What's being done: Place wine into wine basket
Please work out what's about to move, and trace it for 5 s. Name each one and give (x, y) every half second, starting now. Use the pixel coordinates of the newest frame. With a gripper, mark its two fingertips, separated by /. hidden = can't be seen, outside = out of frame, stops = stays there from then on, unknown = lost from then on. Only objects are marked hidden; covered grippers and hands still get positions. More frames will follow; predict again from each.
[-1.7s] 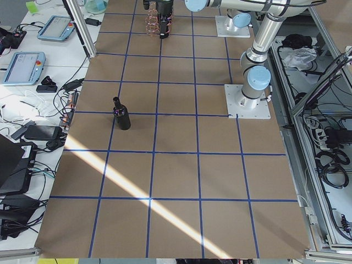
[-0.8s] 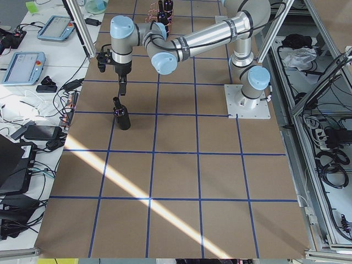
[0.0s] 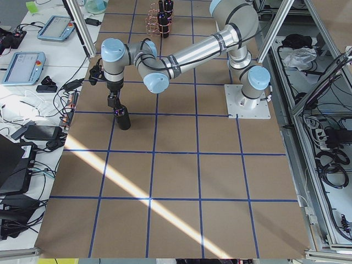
dark wine bottle: (122, 116) (122, 114) (123, 113) (136, 94) (154, 70) (166, 56) (170, 59) stops
robot's left gripper: (114, 107)/(118, 92) (115, 107)/(119, 95) (117, 101)/(119, 96) (135, 85)/(137, 80) (154, 55)/(154, 51) (165, 42)/(165, 38) (169, 44)/(168, 41) (169, 44)/(168, 41) (167, 43)/(164, 34) (160, 47)/(159, 35) (165, 46)/(165, 33)

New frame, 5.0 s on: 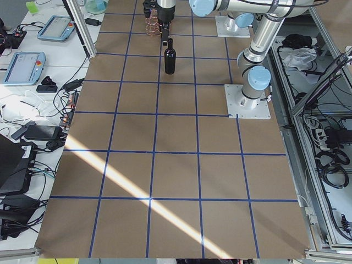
dark wine bottle: (170, 59) (170, 59) (170, 59) (170, 59) (170, 59) (170, 59) (170, 59) (170, 59) (170, 59) (169, 47) (169, 35)
robot's left gripper: (164, 46)/(165, 33) (166, 47)/(166, 36) (165, 53)/(163, 42) stops
robot's right gripper: outside outside (183, 18)/(184, 9) (179, 43)/(180, 35) (176, 50)/(175, 41) (175, 50)/(174, 41) (172, 48)/(172, 41) (171, 48)/(171, 42) (170, 47)/(170, 44) (170, 32)/(170, 29) outside

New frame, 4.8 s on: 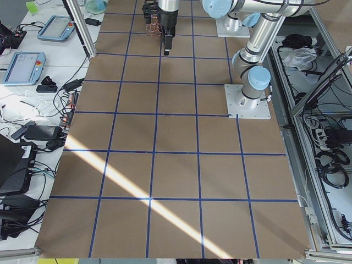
robot's left gripper: (166, 56)/(164, 43) (166, 56)/(164, 43) (166, 54)/(164, 41) (169, 43)/(166, 31) (169, 40)/(166, 28) (164, 40)/(160, 28) (160, 39)/(157, 28) stops
robot's right gripper: (170, 8)/(170, 5) outside outside outside outside outside outside outside outside outside outside

